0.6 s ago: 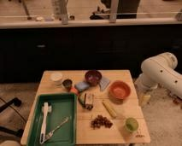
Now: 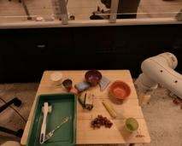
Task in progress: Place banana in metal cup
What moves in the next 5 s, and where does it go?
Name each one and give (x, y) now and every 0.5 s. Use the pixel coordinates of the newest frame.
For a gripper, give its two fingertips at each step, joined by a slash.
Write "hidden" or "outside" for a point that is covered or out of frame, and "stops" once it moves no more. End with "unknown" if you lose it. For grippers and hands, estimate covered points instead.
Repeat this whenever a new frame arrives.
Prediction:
robot's right gripper: (140, 105)/(135, 84) (140, 105)/(135, 84) (139, 106)/(135, 85) (137, 107)/(134, 86) (134, 109)/(132, 88) (129, 112)/(128, 92) (125, 115)/(125, 95) (120, 117)/(122, 97) (116, 117)/(119, 97) (113, 117)/(116, 98) (111, 117)/(115, 99)

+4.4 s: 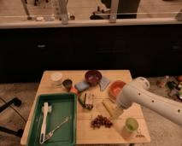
yellow banana: (110, 109) (109, 108) (109, 108) (109, 107) (109, 106) (108, 106) (108, 105) (108, 104) (107, 103) (107, 103) (107, 102)
red bowl: (120, 90) (120, 90) (120, 90) (121, 90) (121, 89) (121, 89) (121, 89) (122, 89) stops
robot's right gripper: (114, 116)/(117, 98) (111, 116)/(115, 98) (110, 116)/(114, 99) (110, 115)/(114, 98) (110, 114)/(113, 98) (110, 114)/(113, 98) (110, 113)/(114, 98) (110, 113)/(114, 98) (110, 110)/(113, 100) (111, 109)/(113, 101) (113, 104)/(113, 103)

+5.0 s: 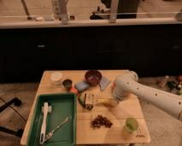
yellow banana: (107, 102) (104, 100) (102, 97) (99, 95) (97, 92) (94, 90) (92, 88) (89, 85) (87, 83) (84, 80) (82, 78)
robot's right gripper: (113, 104)/(113, 103) (113, 100)/(113, 99) (110, 96)/(110, 95) (104, 95)/(104, 92) (100, 91)/(100, 89) (96, 88)/(96, 86) (90, 84)/(90, 83) (88, 83)/(88, 82) (86, 81)/(86, 80) (86, 80)/(86, 79) (85, 79)/(85, 78)

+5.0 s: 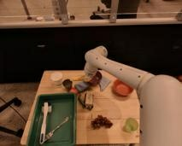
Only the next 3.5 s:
yellow banana: (82, 78) (81, 78) (80, 77) (79, 76) (78, 76) (77, 75) (76, 75) (75, 74)
robot's right gripper: (85, 79)/(85, 78) (85, 78)/(85, 77) (84, 77)/(84, 76) (84, 76)/(84, 75) (84, 75)/(84, 74) (84, 75)/(84, 74) stops

